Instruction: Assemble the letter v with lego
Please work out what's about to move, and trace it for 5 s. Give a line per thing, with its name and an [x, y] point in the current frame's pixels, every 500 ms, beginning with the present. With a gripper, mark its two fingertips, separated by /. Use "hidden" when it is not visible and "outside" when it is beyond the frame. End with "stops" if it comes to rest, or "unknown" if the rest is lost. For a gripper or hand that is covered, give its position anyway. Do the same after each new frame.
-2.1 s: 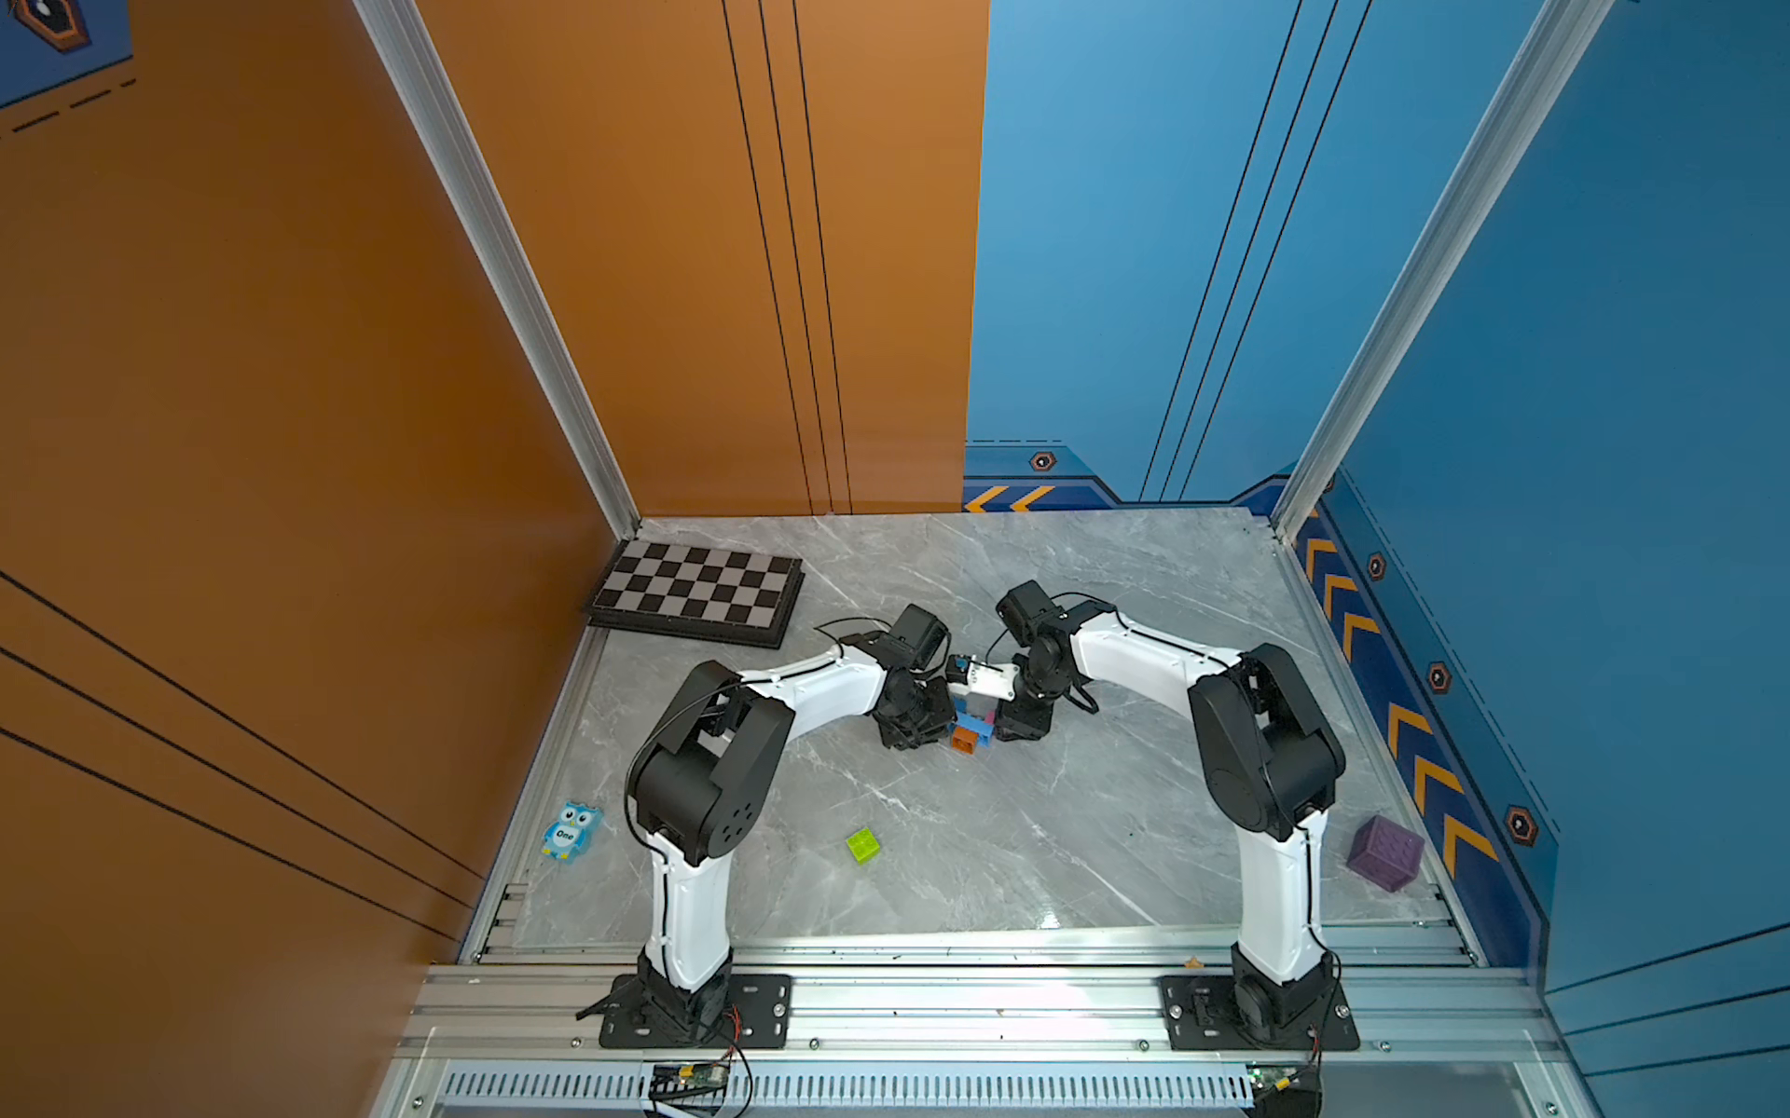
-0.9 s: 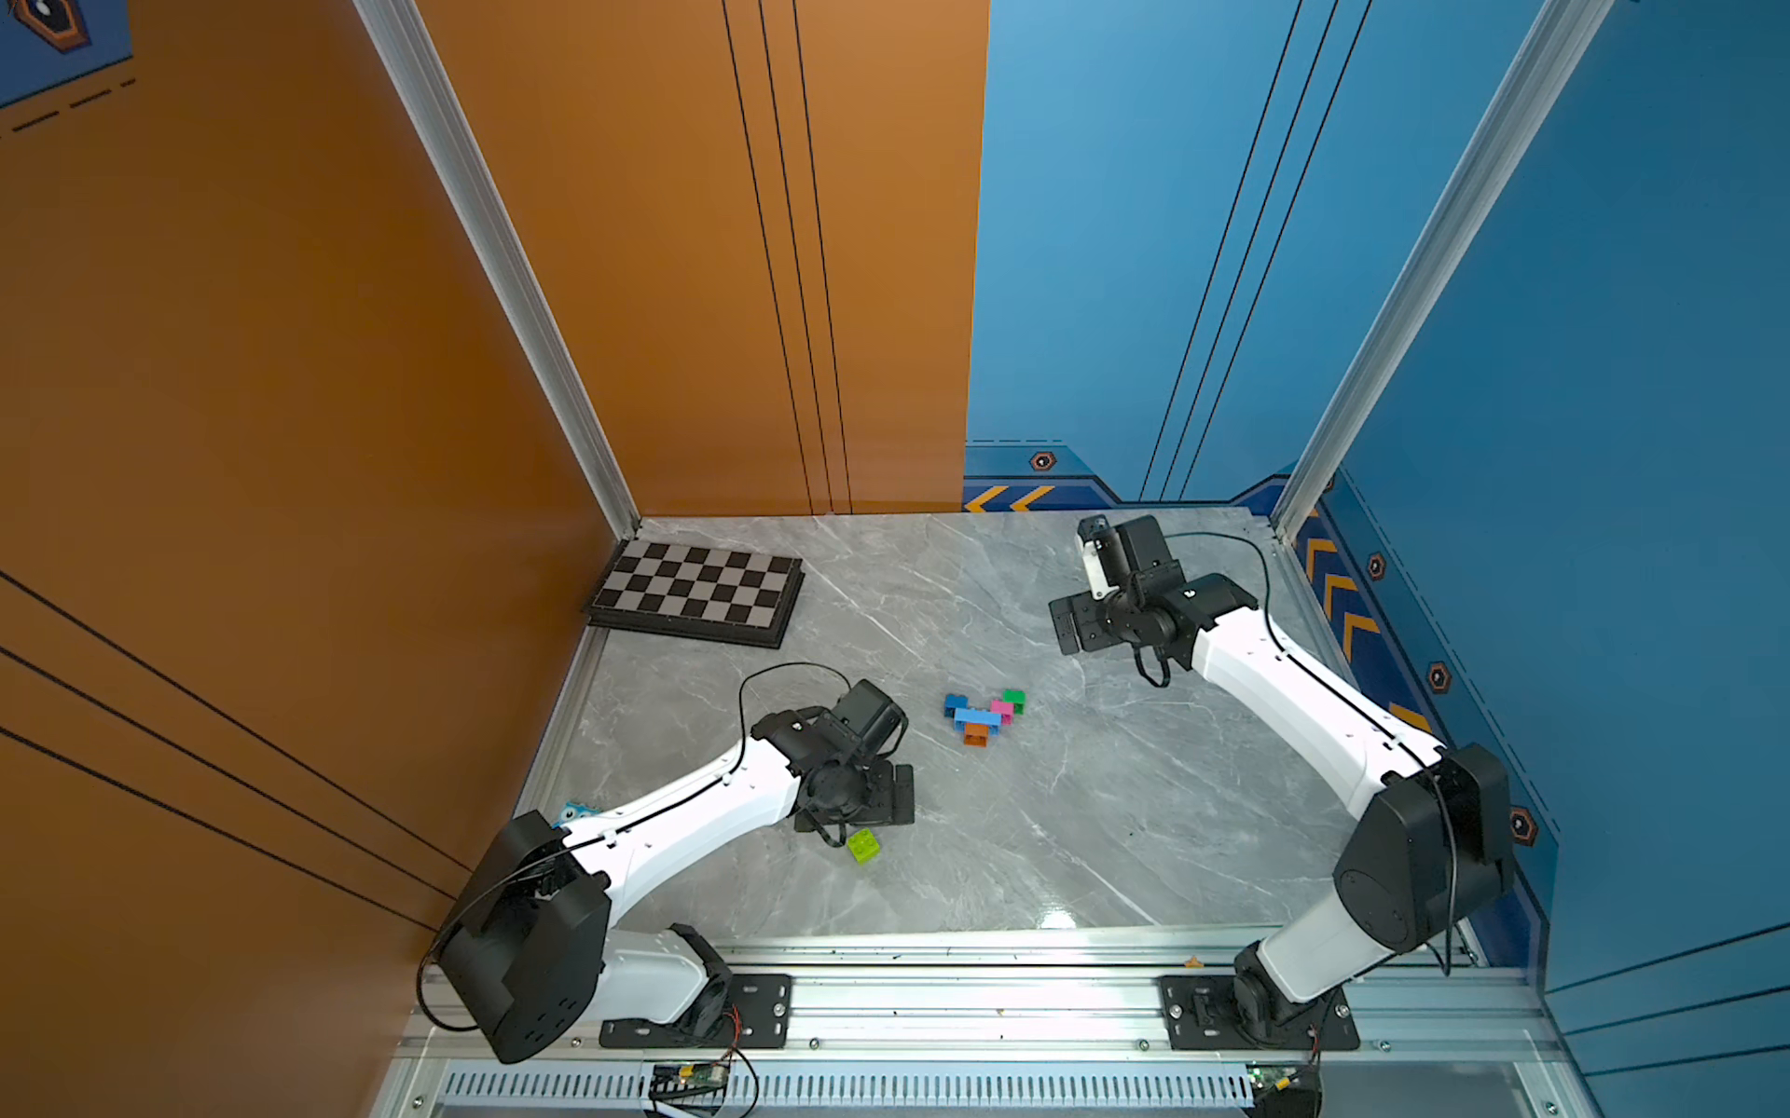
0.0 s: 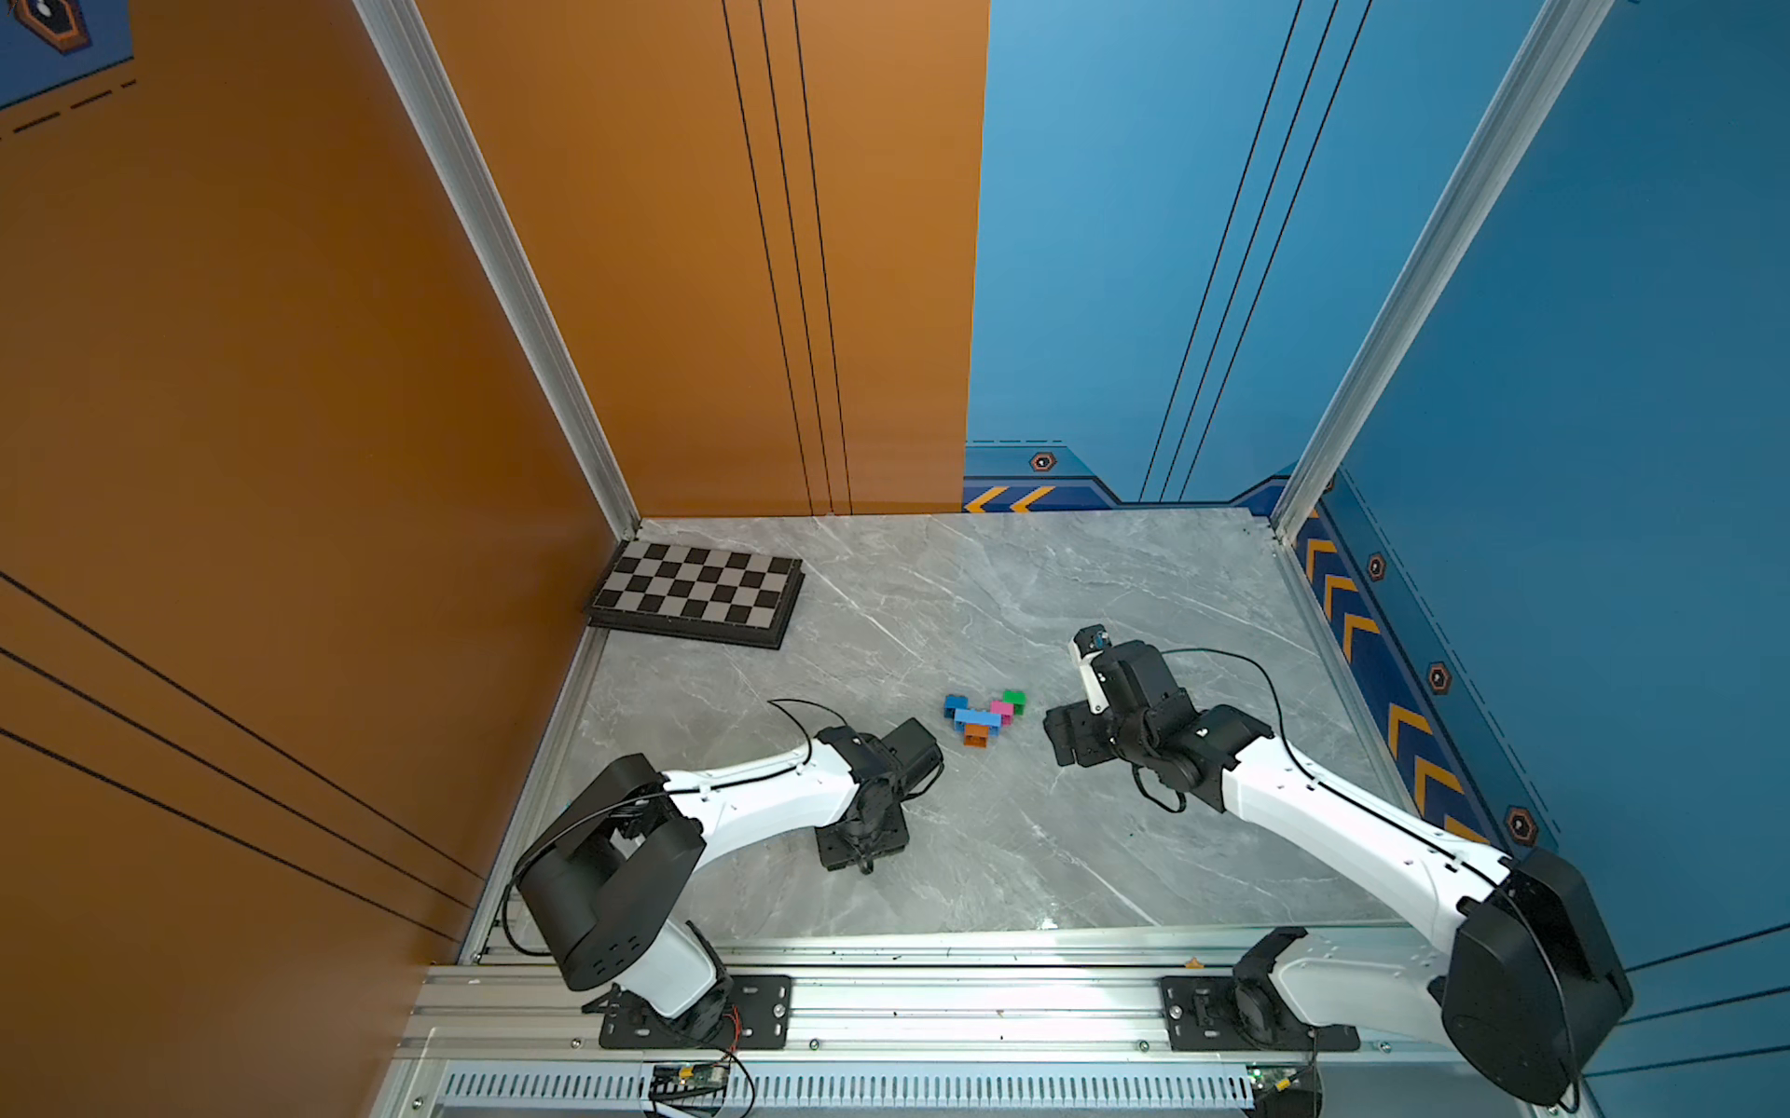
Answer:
lime green lego brick: hidden hidden [954, 713] hidden hidden hidden hidden hidden [971, 671] hidden hidden
robot's left gripper: [845, 856]/[880, 846] [889, 777]/[913, 775] [947, 715]/[963, 732] [963, 717]/[975, 737] [950, 700]/[978, 739] [831, 655]/[900, 672] [802, 695]/[873, 699] [804, 701]/[875, 706] [829, 685]/[895, 676] [945, 673]/[989, 660] [953, 673]/[991, 658]
robot's right gripper: [1045, 725]/[1104, 708] [999, 748]/[1036, 724] [972, 712]/[1003, 715] [953, 718]/[978, 722] [957, 716]/[971, 719] [974, 661]/[988, 667] [965, 654]/[977, 663] [953, 656]/[986, 679] [994, 613]/[1054, 643] [1093, 716]/[1156, 734] [1084, 714]/[1145, 725]

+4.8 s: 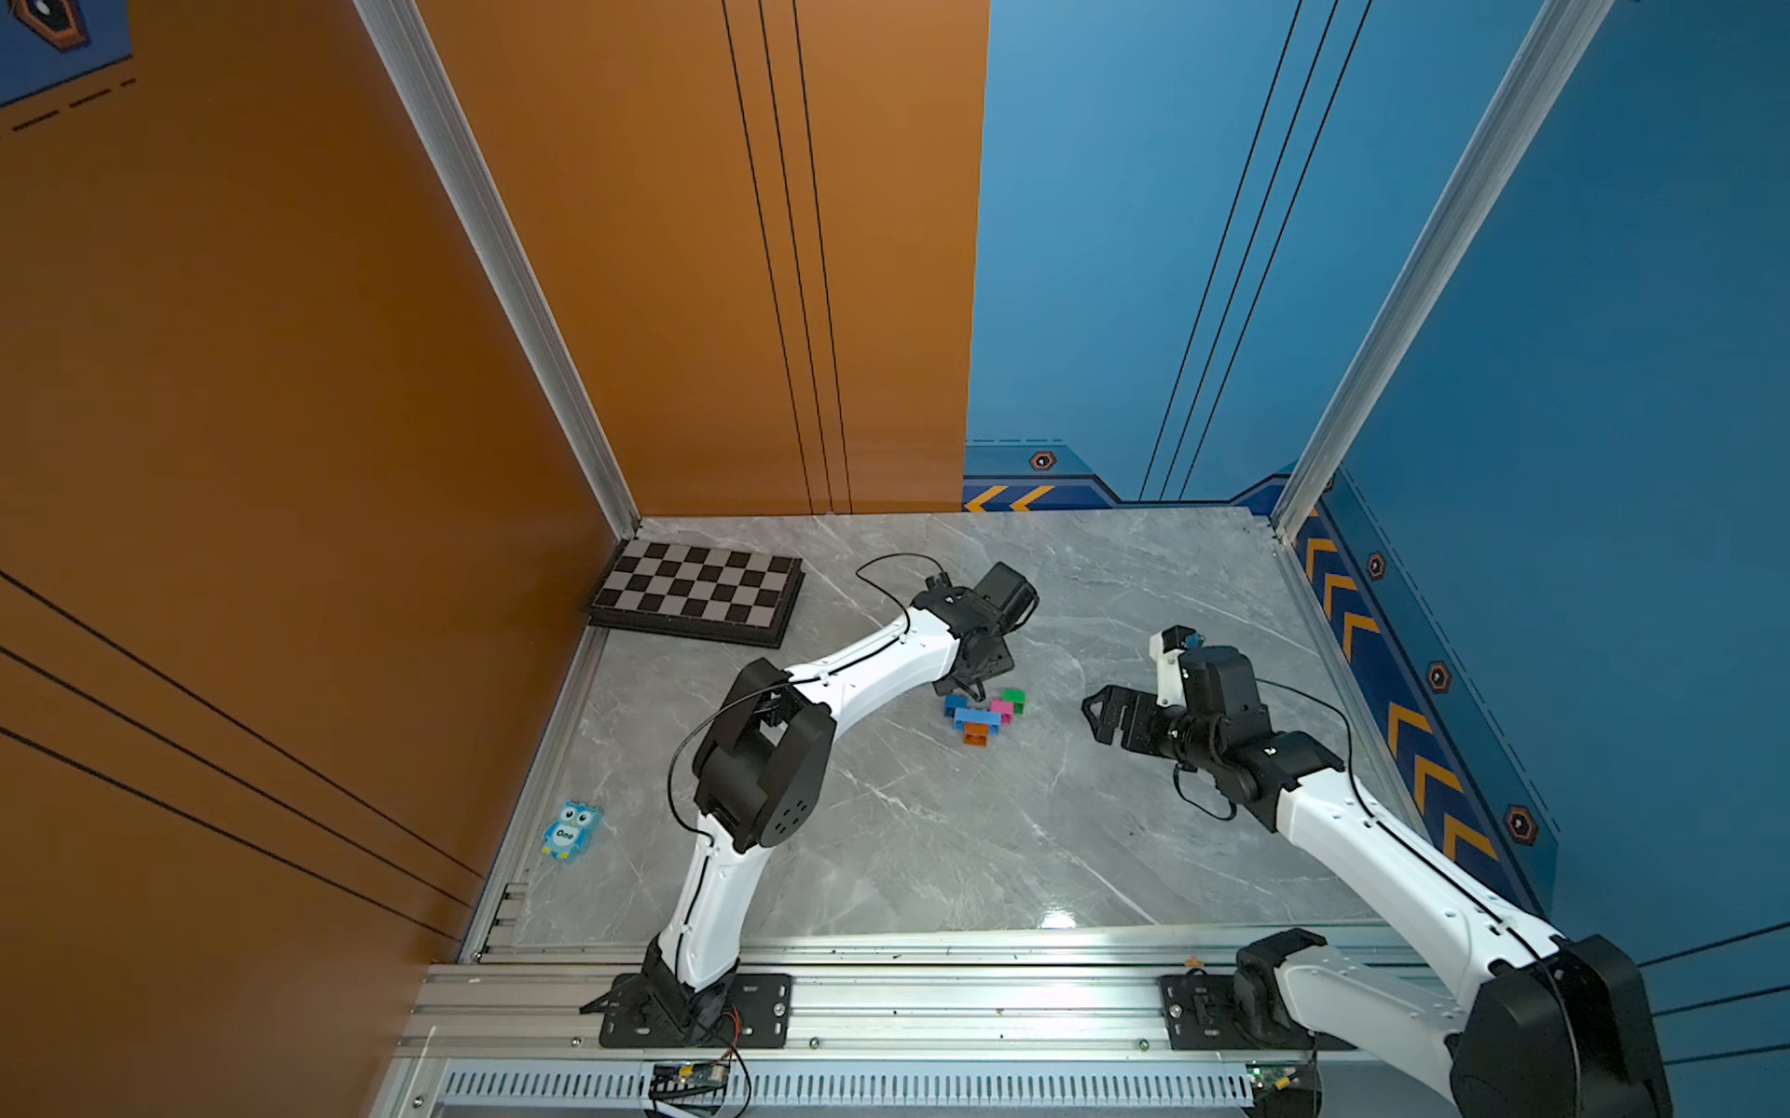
robot's left gripper: [950, 674]/[990, 659] [956, 678]/[993, 662] [963, 679]/[996, 664] [961, 680]/[987, 670] [954, 675]/[990, 661] [961, 673]/[986, 663] [952, 667]/[974, 663] [930, 656]/[952, 662] [935, 658]/[954, 670] [927, 671]/[950, 687] [910, 654]/[949, 673]
robot's right gripper: [1084, 706]/[1145, 719] [1085, 716]/[1146, 725] [1086, 712]/[1147, 719] [1085, 711]/[1145, 718] [1082, 713]/[1142, 720] [1081, 716]/[1141, 722] [1079, 717]/[1139, 723] [1068, 729]/[1122, 738] [1028, 787]/[1069, 798] [1007, 767]/[1018, 771] [1001, 749]/[1003, 750]

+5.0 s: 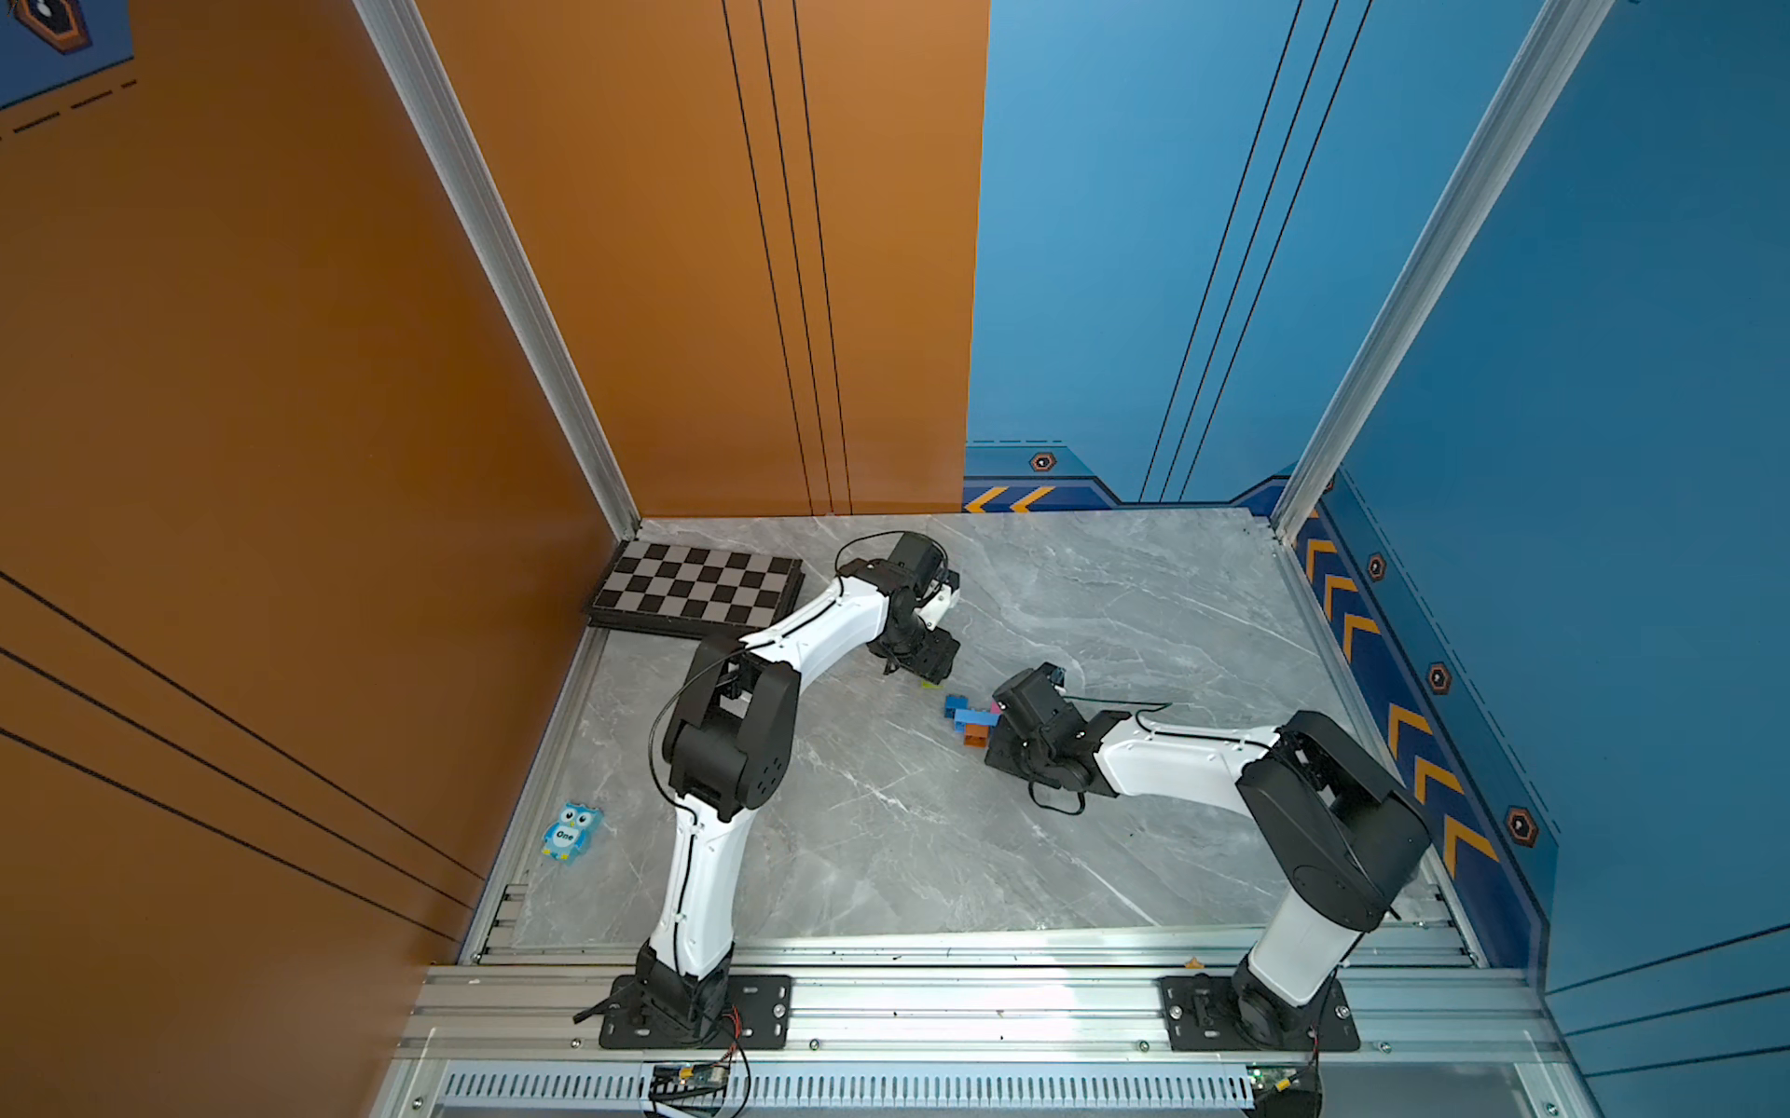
robot's left gripper: [910, 654]/[949, 673] [889, 663]/[942, 669] [877, 671]/[935, 663] [871, 686]/[929, 676] [862, 687]/[925, 673] [860, 665]/[922, 664] [877, 616]/[916, 662] [910, 647]/[918, 706] [931, 657]/[934, 713] [938, 661]/[941, 712] [940, 657]/[943, 700]

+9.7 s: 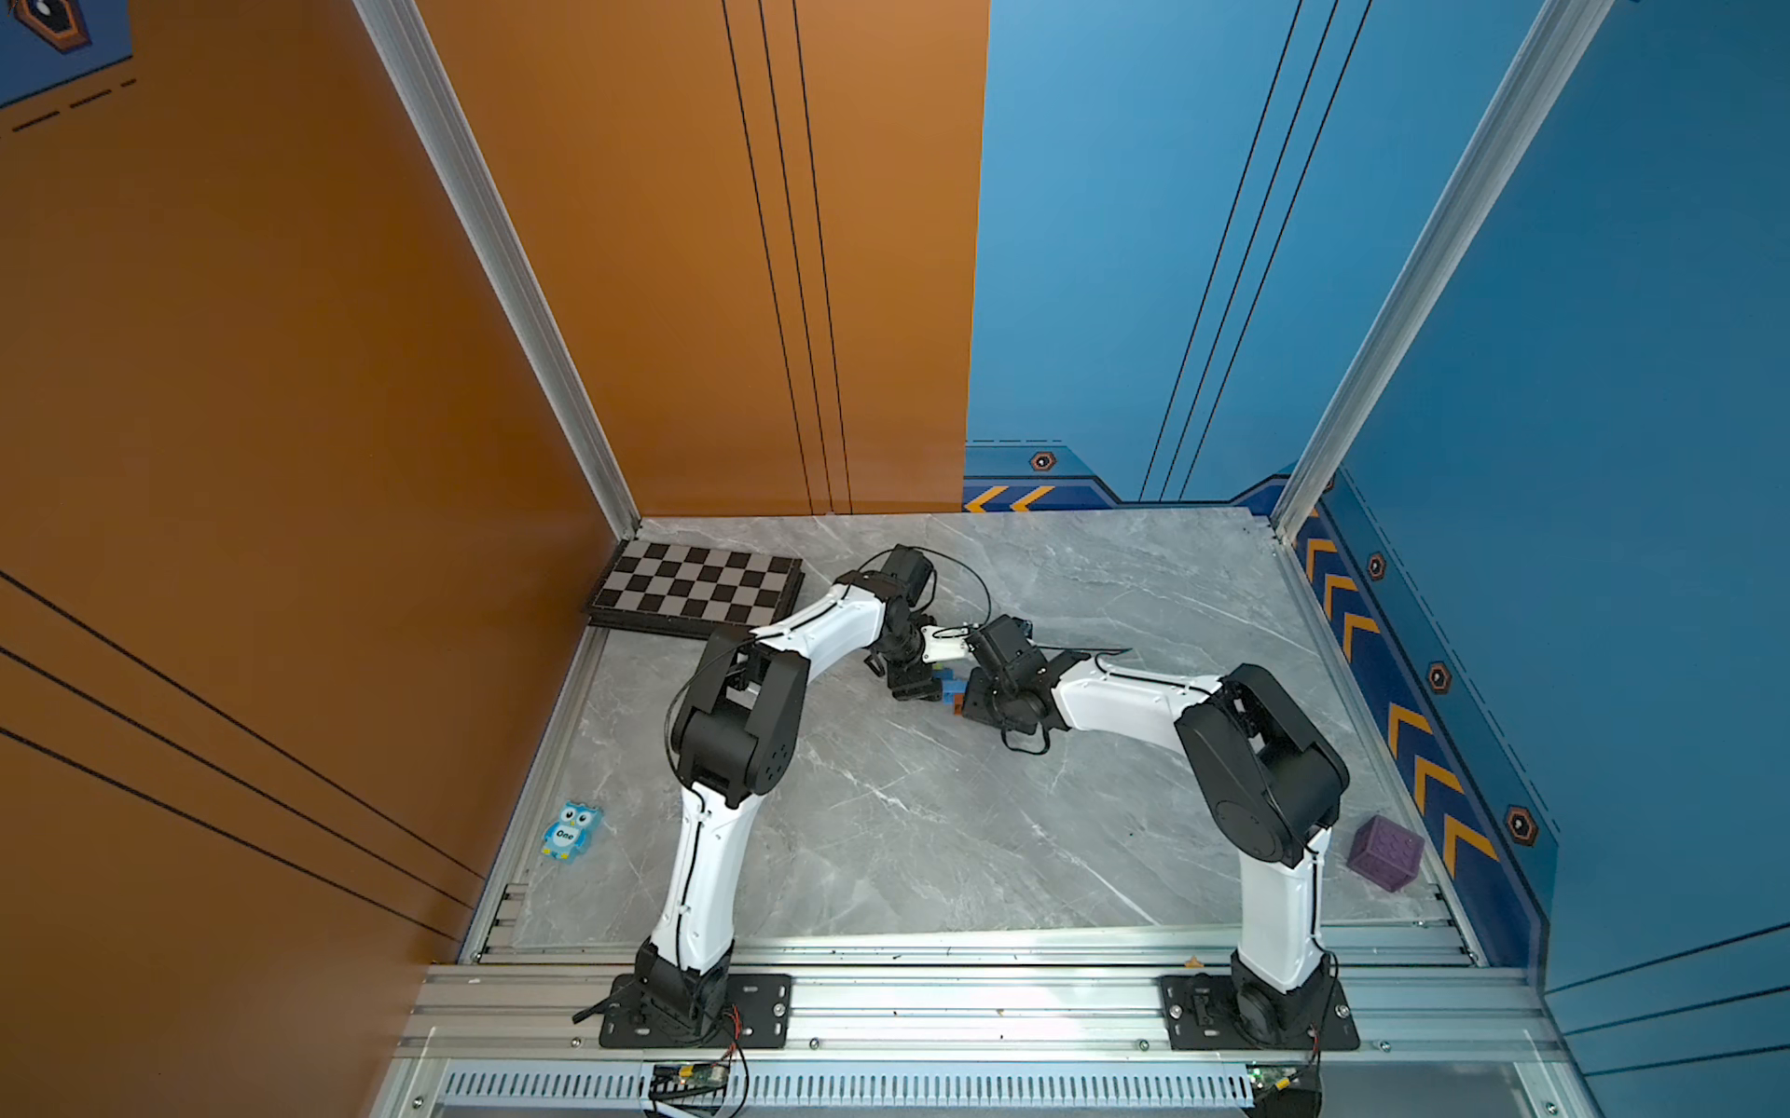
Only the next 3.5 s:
robot's left gripper: [936, 658]/[938, 699] [924, 648]/[934, 704] [880, 641]/[907, 691] [751, 661]/[820, 664] [681, 698]/[750, 689] [707, 688]/[772, 685] [711, 676]/[777, 675] [712, 675]/[778, 675]
robot's right gripper: [978, 706]/[983, 707] [976, 705]/[984, 707] [991, 713]/[1003, 717] [1096, 631]/[1164, 650] [1186, 659]/[1255, 681] [1185, 670]/[1245, 692] [1174, 668]/[1238, 682] [1159, 668]/[1226, 674]

